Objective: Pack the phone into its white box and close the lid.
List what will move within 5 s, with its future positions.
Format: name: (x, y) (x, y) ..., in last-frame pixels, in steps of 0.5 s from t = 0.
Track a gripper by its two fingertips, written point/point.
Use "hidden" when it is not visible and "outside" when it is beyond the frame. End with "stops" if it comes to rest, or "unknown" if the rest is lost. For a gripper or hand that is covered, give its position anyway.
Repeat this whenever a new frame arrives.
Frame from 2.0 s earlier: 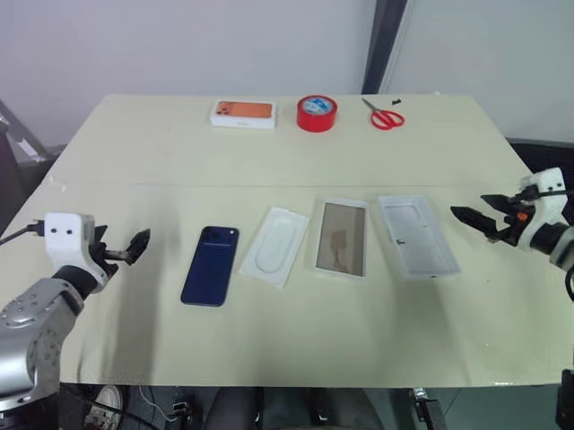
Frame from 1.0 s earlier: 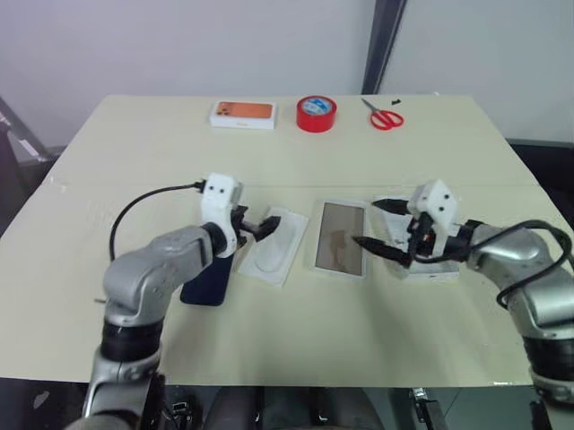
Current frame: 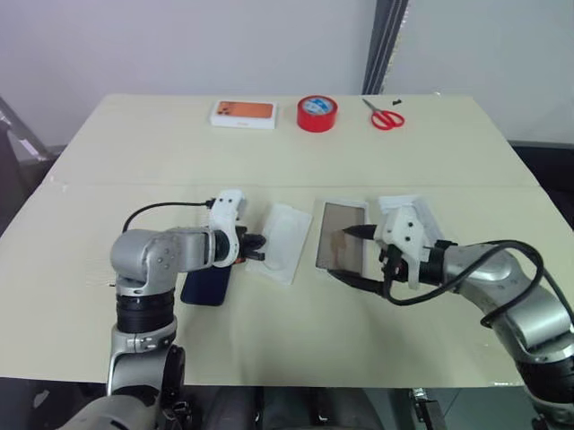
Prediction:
white molded insert tray: (279, 243) (259, 211) (268, 209) (286, 211) (293, 223) (298, 235) (296, 237) (297, 241) stops
white box base with brown interior: (343, 238) (341, 243) (311, 247) (304, 242) (303, 242) (302, 241) (297, 240) (297, 242) stops
left gripper: (265, 239)/(261, 244) (245, 211)/(241, 218) (253, 210)/(249, 216) (270, 211)/(266, 217) (284, 222)/(280, 227) (297, 231)/(293, 236) (282, 237)/(259, 239) (243, 250)/(213, 233) (241, 277)/(218, 248) (239, 280)/(217, 252) (239, 267)/(215, 245)
right gripper: (326, 271)/(342, 230) (326, 298)/(330, 275) (301, 289)/(303, 284) (297, 297)/(308, 251) (315, 287)/(322, 246) (328, 279)/(334, 240) (323, 255)/(326, 230) (309, 219)/(310, 215) (293, 229)/(295, 225) (288, 240)/(291, 236) (295, 247)/(298, 244)

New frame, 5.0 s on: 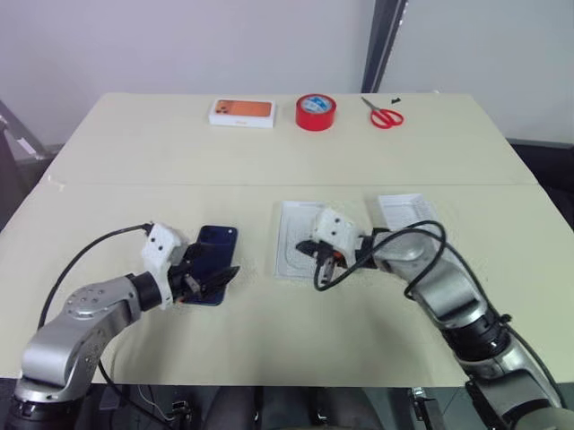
white molded insert tray: (301, 240) (301, 240) (301, 240) (303, 243) (312, 257) stops
white box base with brown interior: (301, 242) (301, 242) (301, 242) (303, 245) (313, 258) stops
dark blue phone: (210, 265) (210, 265) (210, 265) (210, 265) (210, 265) (210, 265) (210, 265) (216, 265) (225, 265) (224, 266) (232, 262)
left gripper: (239, 267)/(215, 245) (230, 261)/(212, 245) (221, 255)/(209, 245) (215, 251)/(207, 246) (216, 252)/(207, 246) (212, 246)/(203, 243) (203, 246)/(199, 252) (215, 253)/(209, 261) (234, 257)/(224, 267) (229, 263)/(223, 269) (234, 260)/(230, 265)
right gripper: (295, 247)/(298, 244) (297, 267)/(300, 253) (299, 286)/(301, 262) (304, 296)/(305, 278) (312, 296)/(314, 286) (289, 270)/(293, 244) (257, 266)/(258, 256) (247, 268)/(247, 261) (246, 271)/(246, 264) (243, 274)/(243, 267) (263, 259)/(264, 253)

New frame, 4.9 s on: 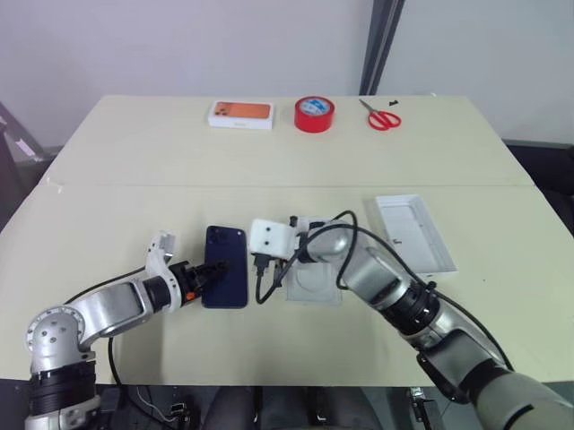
dark blue phone: (225, 267) (258, 243) (300, 252) (306, 264) (308, 263) (306, 265) (305, 266) (311, 265) (312, 265) (314, 264) (315, 258)
left gripper: (229, 264)/(224, 270) (255, 242)/(251, 247) (300, 248)/(296, 254) (317, 249)/(308, 257) (311, 238)/(297, 250) (270, 269)/(254, 258) (230, 299)/(211, 267) (234, 302)/(216, 270) (248, 316)/(233, 278) (257, 325)/(245, 282) (258, 322)/(246, 279)
right gripper: (254, 263)/(254, 257) (302, 242)/(303, 238) (343, 239)/(344, 236) (345, 235)/(347, 232) (343, 232)/(345, 228) (311, 246)/(312, 241) (278, 261)/(278, 254) (287, 257)/(287, 252) (317, 299)/(318, 295) (311, 315)/(313, 311) (315, 297)/(317, 294)

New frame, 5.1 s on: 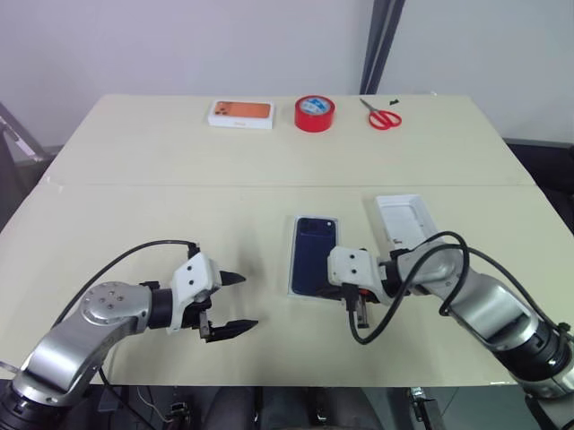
white box base with brown interior: (316, 258) (316, 258) (316, 258) (349, 273) (362, 276) stops
dark blue phone: (315, 257) (315, 257) (315, 257) (348, 272) (361, 274) stops
white box lid with blue phone picture: (418, 236) (418, 236) (418, 236) (418, 236) (418, 236) (418, 236) (421, 237) (389, 227) (301, 225) (316, 246) (334, 253)
left gripper: (258, 322)/(246, 279) (255, 258)/(239, 241) (282, 250)/(279, 246) (319, 272)/(316, 268) (324, 266)/(321, 262) (310, 249)/(308, 245) (303, 255)/(301, 252) (295, 246)/(292, 242) (262, 218)/(259, 215) (306, 252)/(303, 248) (312, 251)/(309, 247)
right gripper: (316, 294)/(317, 290) (339, 246)/(341, 243) (341, 259)/(342, 255) (371, 268)/(372, 264) (389, 265)/(393, 256) (397, 255)/(405, 236) (388, 251)/(401, 242) (373, 249)/(377, 244) (300, 233)/(305, 238) (325, 214)/(330, 220) (358, 234)/(361, 234)

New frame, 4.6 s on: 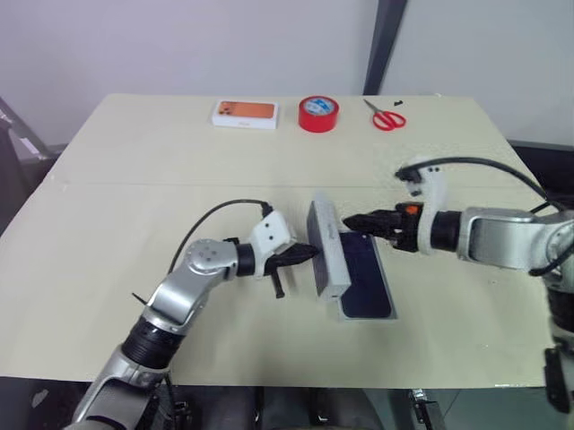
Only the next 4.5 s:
white box lid with blue phone picture: (328, 248) (336, 254) (345, 260) (358, 266) (364, 271) (363, 271) (364, 272) (366, 273) (369, 275) (370, 277)
left gripper: (319, 252)/(317, 248) (310, 251)/(308, 247) (307, 253)/(305, 249) (326, 266)/(323, 262) (332, 273)/(330, 270) (331, 274)/(328, 270) (333, 276)/(330, 272) (334, 256)/(332, 252) (342, 234)/(339, 230) (351, 243)/(348, 239)
right gripper: (343, 220)/(346, 225) (362, 237)/(365, 237) (378, 252)/(380, 248) (383, 261)/(385, 258) (390, 264)/(391, 261) (388, 265)/(390, 261) (390, 268)/(392, 265) (389, 274)/(390, 270) (385, 290)/(386, 286) (380, 304)/(382, 300)

